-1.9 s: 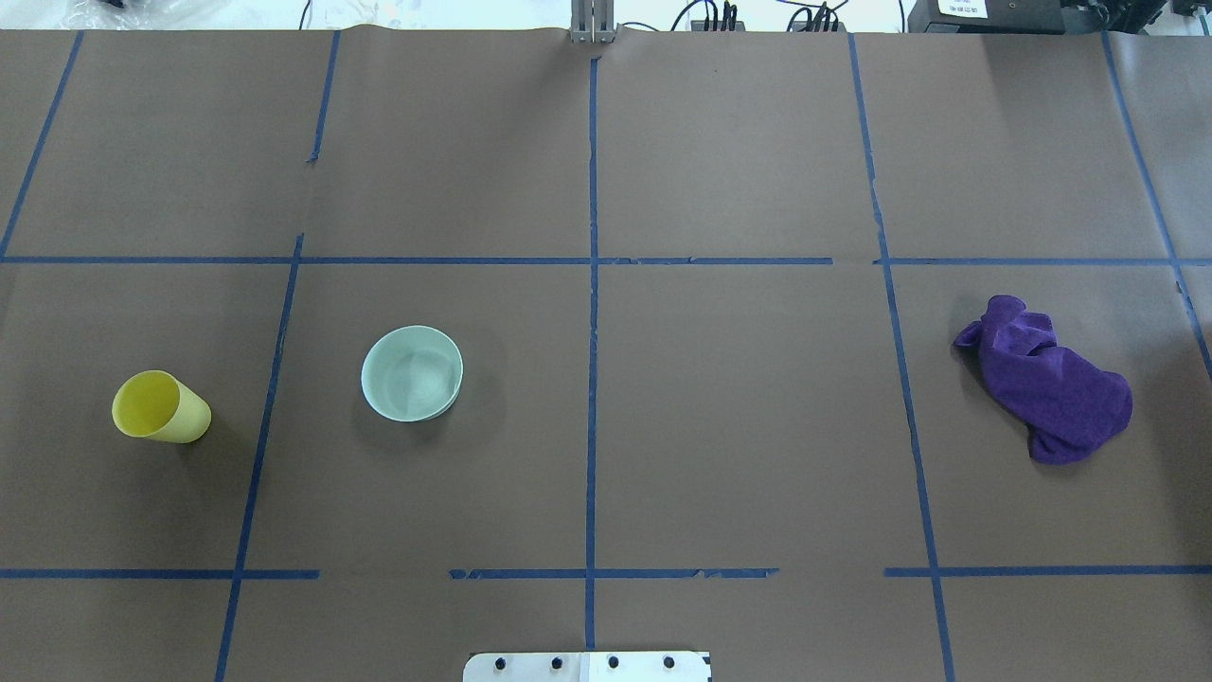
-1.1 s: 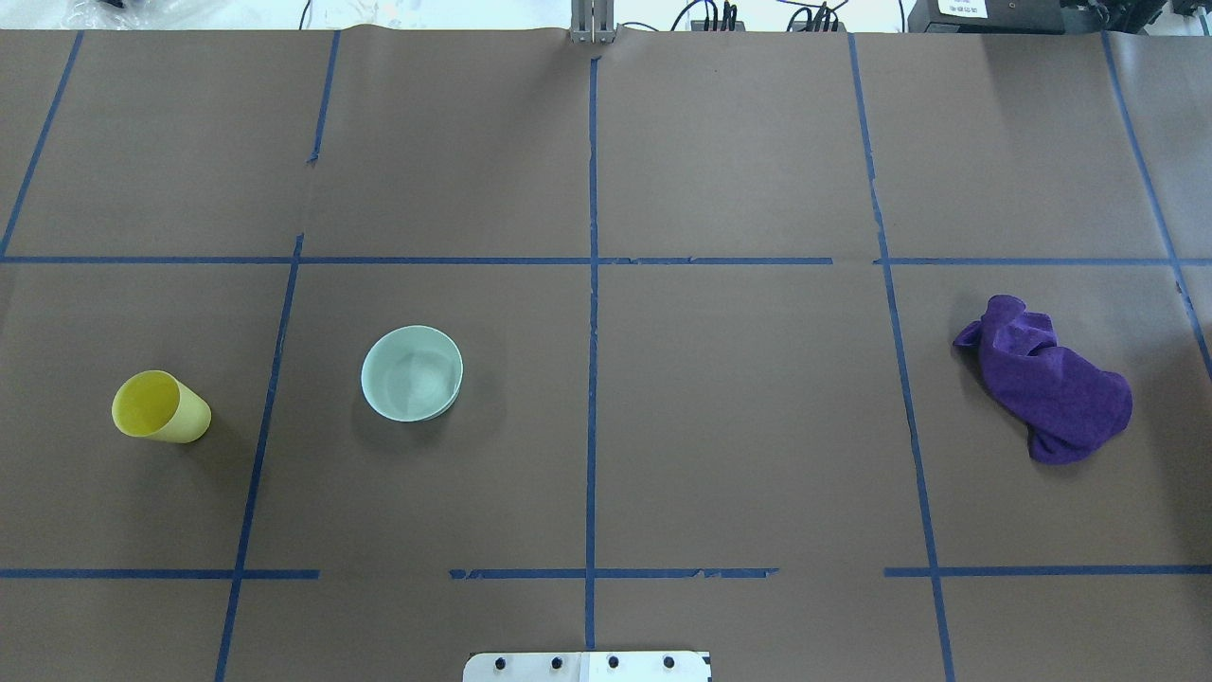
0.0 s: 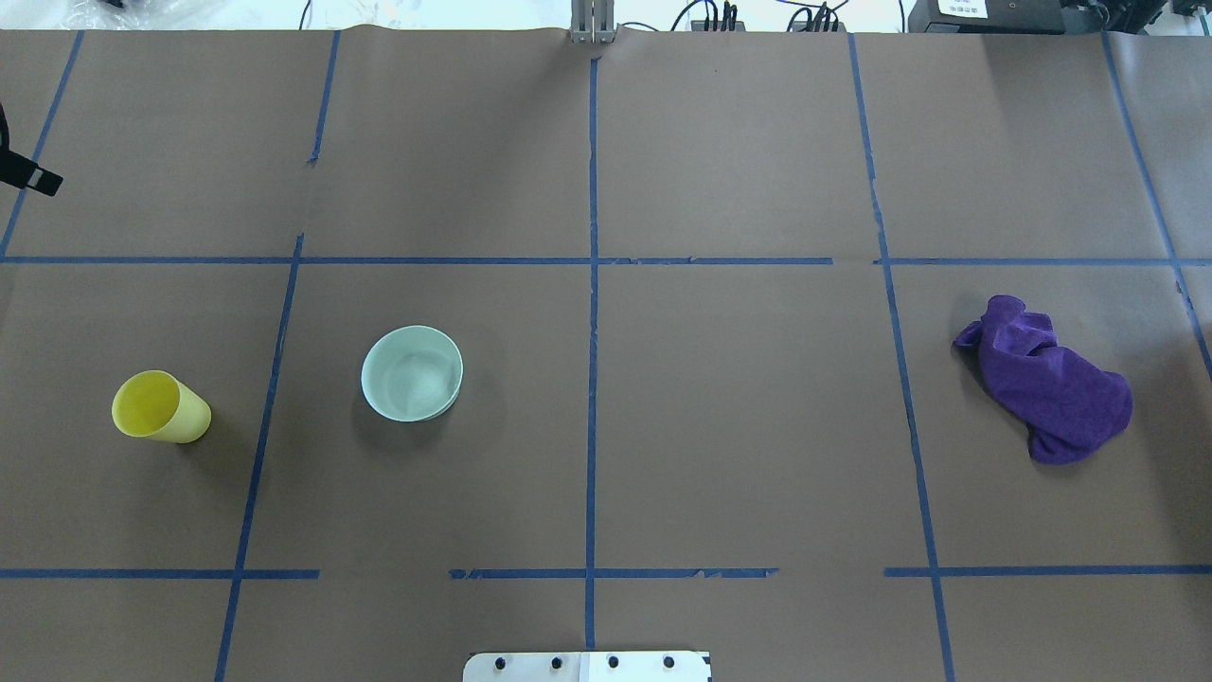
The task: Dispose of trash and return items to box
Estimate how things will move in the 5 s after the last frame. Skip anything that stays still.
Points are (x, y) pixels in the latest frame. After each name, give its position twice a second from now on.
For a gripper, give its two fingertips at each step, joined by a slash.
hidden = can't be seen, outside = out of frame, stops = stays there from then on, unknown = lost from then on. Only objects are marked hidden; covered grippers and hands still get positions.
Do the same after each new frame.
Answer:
yellow cup: (161, 407) (161, 407) (161, 407) (161, 407) (161, 407) (161, 407) (161, 407) (161, 407) (139, 382) (67, 313) (4, 263)
robot's left gripper: outside/(54, 186) (5, 237)/(78, 267) (37, 332)/(109, 348) (85, 351)/(154, 361) (92, 364)/(160, 376) (81, 381)/(150, 393) (88, 393)/(155, 405) (114, 400)/(148, 406) (125, 391)/(127, 391) (47, 314)/(49, 314) outside
robot's right gripper: outside outside outside outside outside outside outside outside outside outside (1143, 313)/outside

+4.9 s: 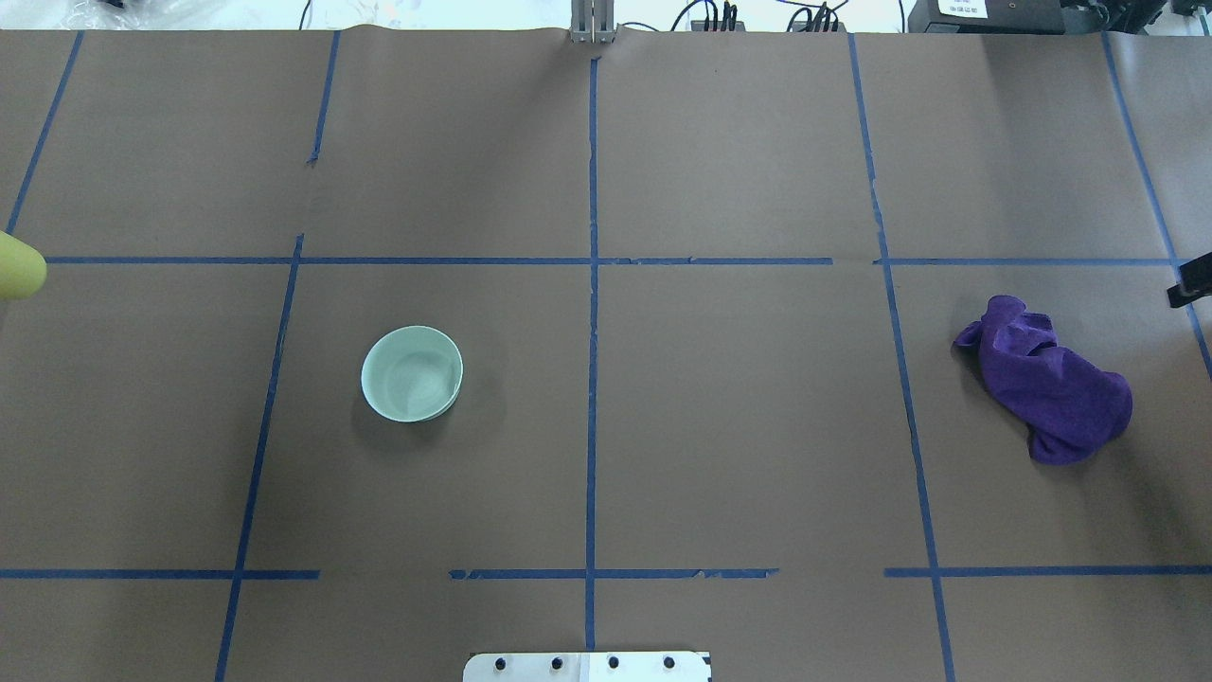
purple cloth: (1047, 379) (1047, 379) (1047, 379) (1049, 376) (1051, 344) (1063, 299) (1104, 286) (1146, 274) (1176, 265) (1189, 268) hidden
robot's right gripper: (1166, 311)/outside (976, 339)/(1045, 344) (947, 351)/(1013, 355) (984, 345)/(1002, 347) (1044, 305)/(1045, 306) (1138, 262)/(1140, 263) outside outside outside outside outside

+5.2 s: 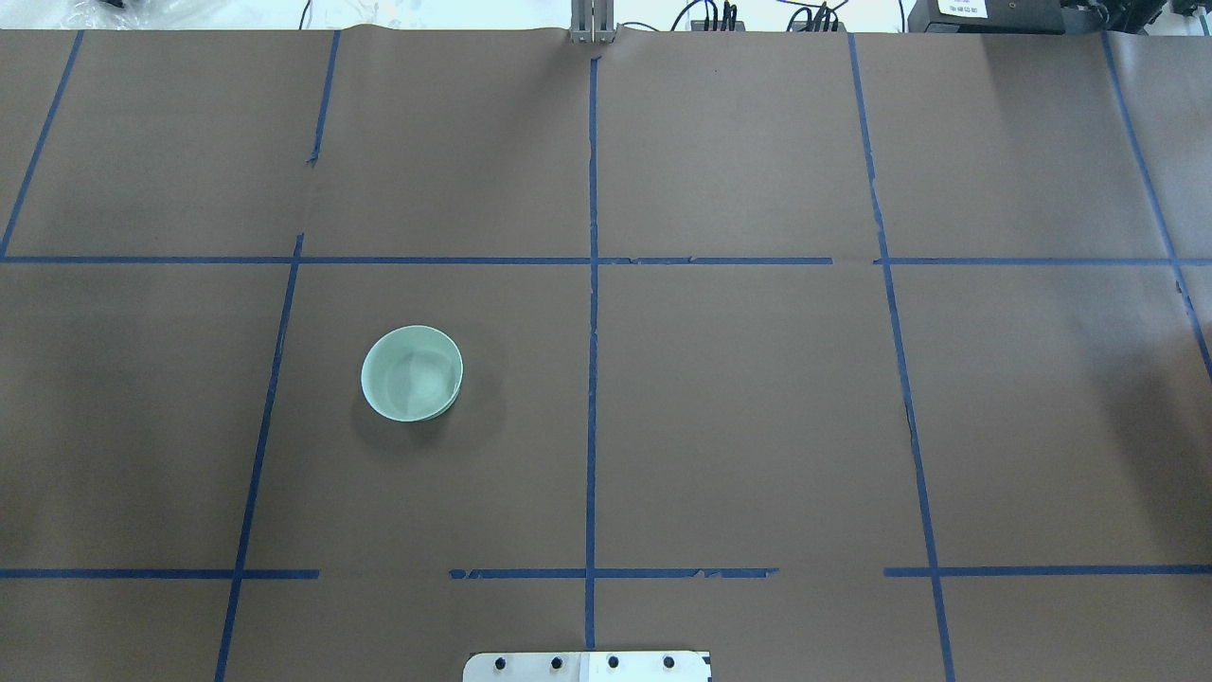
pale green bowl: (411, 373) (411, 373) (411, 373) (411, 373) (411, 373) (411, 373) (411, 373) (411, 373) (414, 373) (417, 360) (373, 309)
robot's left gripper: outside outside outside outside (162, 181)/(238, 178) (290, 309)/(364, 299) (320, 363)/(391, 352) (347, 378)/(410, 368) (360, 381)/(395, 376) (379, 377)/(380, 377) (343, 324)/(345, 323)

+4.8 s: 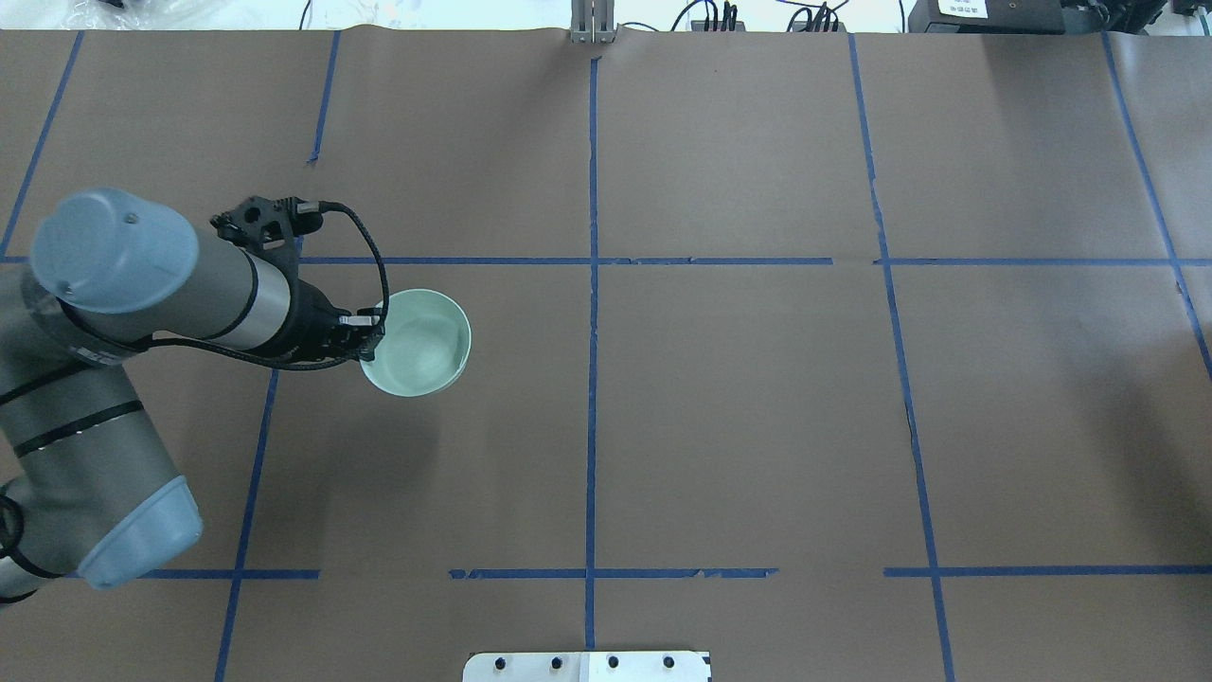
pale green bowl: (415, 343) (307, 255) (128, 205) hidden hidden hidden hidden hidden hidden hidden hidden
robot's left gripper: (366, 352)/(368, 352) (278, 260)/(279, 259) (79, 205)/(81, 205) outside outside outside outside outside outside outside outside

